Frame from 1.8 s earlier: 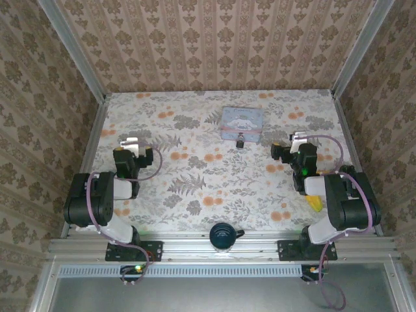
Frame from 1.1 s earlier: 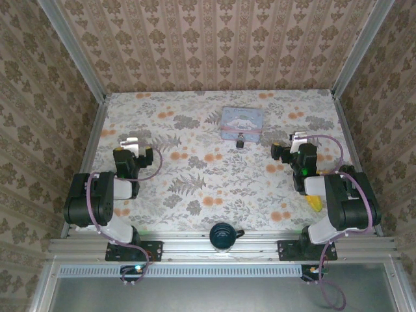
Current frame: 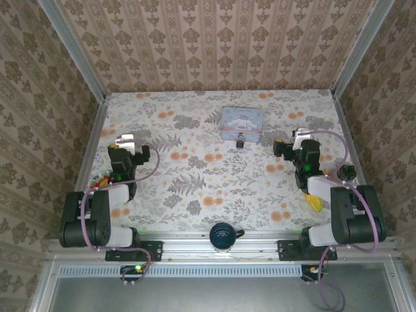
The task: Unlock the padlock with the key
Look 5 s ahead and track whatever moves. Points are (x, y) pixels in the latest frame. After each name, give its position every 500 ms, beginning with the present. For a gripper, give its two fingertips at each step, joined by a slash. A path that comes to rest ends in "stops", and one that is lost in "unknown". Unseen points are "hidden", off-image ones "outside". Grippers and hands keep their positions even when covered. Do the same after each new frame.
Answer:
light blue tin box: (242, 124) (242, 124) (242, 124) (242, 124) (234, 127) (213, 141) (203, 148) stops
small black padlock: (240, 142) (240, 142) (240, 142) (240, 142) (234, 145) (219, 160) (210, 167) (208, 169) (207, 169) hidden hidden
robot's left gripper: (119, 144)/(143, 143) (125, 128)/(148, 123) (181, 123)/(199, 120) (214, 120)/(227, 120) (214, 129)/(220, 128) (193, 152)/(200, 151) (182, 157)/(192, 157) (166, 152)/(186, 151) (117, 172)/(139, 161) (114, 190)/(134, 176) (116, 194)/(135, 179)
robot's right gripper: (279, 141)/(302, 140) (288, 123)/(312, 129) (266, 123)/(284, 131) (254, 124)/(268, 129) (242, 128)/(253, 131) (221, 140)/(231, 141) (212, 146)/(223, 147) (214, 148)/(231, 147) (192, 151)/(207, 142) (180, 176)/(189, 164) (174, 183)/(179, 174)

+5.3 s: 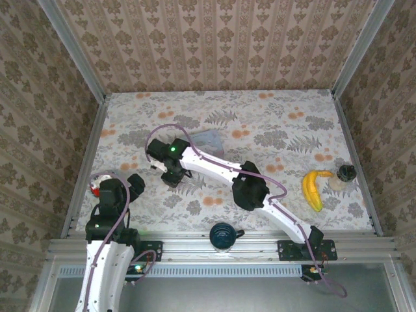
small silver key: hidden hidden hidden hidden hidden (210, 143) (217, 136) (214, 139) (216, 141) (222, 144) (225, 145)
robot's left gripper: (117, 194)/(135, 179) (119, 195)/(137, 180) (120, 196)/(138, 180) (122, 195)/(141, 180) (133, 181)/(151, 171) (153, 164)/(168, 163) (177, 159)/(191, 167) (184, 159)/(197, 172) (190, 155)/(201, 170) (197, 147)/(210, 160) (213, 144)/(222, 154)
robot's right gripper: (174, 182)/(178, 175) (174, 183)/(178, 177) (175, 179)/(176, 177) (175, 175)/(175, 175) (190, 154)/(190, 154) (214, 140)/(214, 140) (220, 135)/(220, 135) (216, 139)/(216, 139) (216, 139)/(216, 139) (226, 140)/(226, 140) (228, 140)/(228, 140)

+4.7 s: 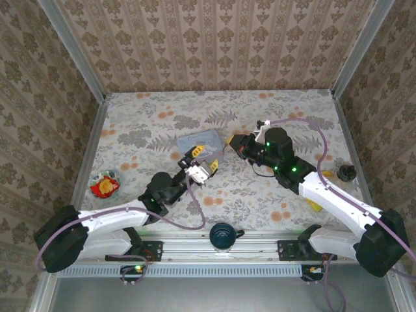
small silver key: (225, 146) (224, 145) (222, 144) (222, 144) (222, 144) (222, 144) (222, 144) (221, 145) (219, 147) (211, 146) (205, 163)
robot's left gripper: (205, 147)/(216, 158) (215, 145)/(224, 156) (208, 152)/(217, 162) (206, 151)/(215, 161) (216, 145)/(222, 152) (221, 143)/(224, 146) (222, 144)/(222, 145) (220, 146)/(220, 146) (218, 147)/(219, 148) (209, 145)/(210, 146) (203, 164)/(204, 164)
robot's right gripper: (228, 141)/(228, 141) (228, 140)/(228, 140) (226, 139)/(226, 139) (225, 139)/(226, 139) (226, 139)/(226, 139) (225, 139)/(226, 139) (226, 139)/(226, 140) (225, 140)/(226, 140) (224, 141)/(224, 141) (219, 132)/(231, 139) (216, 150)/(226, 144)

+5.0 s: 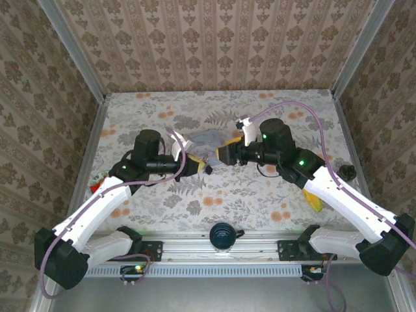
small silver key: (205, 163) (207, 171) (207, 170) (207, 169) (220, 163) (228, 161) (227, 158) (225, 157) (223, 156) (220, 156) (216, 156)
robot's left gripper: (203, 164)/(204, 164) (204, 173)/(204, 174) (205, 174)/(205, 175) (205, 173)/(205, 174) (193, 156)/(199, 169) (178, 150)/(191, 156) (180, 151)/(188, 152) (193, 149)/(198, 151) (210, 157)/(213, 159) (215, 157)/(216, 160) (203, 150)/(204, 153)
robot's right gripper: (216, 150)/(226, 145) (210, 167)/(214, 161) (205, 168)/(208, 164) (207, 164)/(207, 164) (220, 161)/(220, 161) (231, 159)/(231, 159) (231, 157)/(231, 157) (229, 155)/(229, 155) (227, 154)/(227, 154) (222, 155)/(222, 155) (220, 154)/(220, 154)

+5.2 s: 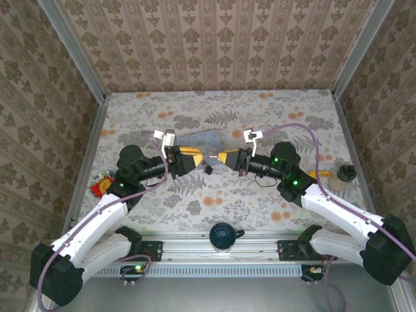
small silver key: (215, 157) (211, 159) (209, 160) (209, 160) (209, 160) (209, 161) (202, 164) (203, 172) stops
robot's left gripper: (200, 152)/(202, 156) (205, 155)/(207, 159) (197, 155)/(200, 160) (205, 156)/(207, 162) (209, 158)/(209, 161) (209, 160)/(209, 160) (200, 163)/(200, 164) (201, 175)/(201, 176) (202, 178)/(202, 179) (202, 177)/(202, 178) (202, 175)/(202, 175)
robot's right gripper: (219, 155)/(219, 155) (213, 157)/(213, 157) (214, 158)/(214, 158) (214, 157)/(214, 157) (213, 157)/(213, 157) (213, 156)/(213, 156) (221, 162)/(228, 154) (218, 169)/(226, 159) (215, 174)/(222, 163) (211, 176)/(214, 167) (206, 177)/(208, 171)

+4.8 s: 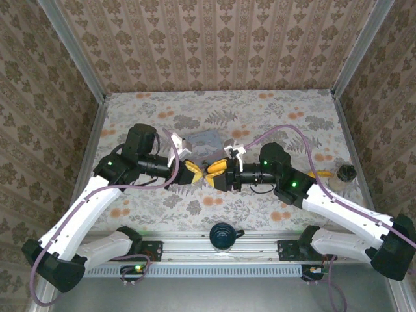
small silver key: (203, 175) (203, 173) (203, 172) (207, 167) (224, 167) (239, 173) (246, 180) (248, 182) (251, 181) stops
robot's left gripper: (202, 175)/(202, 176) (201, 173)/(201, 174) (201, 172)/(201, 172) (194, 155)/(198, 169) (175, 148)/(193, 157) (176, 174)/(198, 175) (180, 181)/(203, 180) (188, 181)/(209, 179) (189, 179)/(209, 177) (188, 175)/(207, 173) (194, 169)/(213, 168)
robot's right gripper: (206, 178)/(209, 171) (204, 177)/(206, 172) (204, 175)/(204, 175) (210, 169)/(210, 169) (228, 167)/(228, 166) (244, 176)/(244, 176) (248, 185)/(248, 185) (250, 185)/(250, 185) (252, 184)/(252, 184) stops

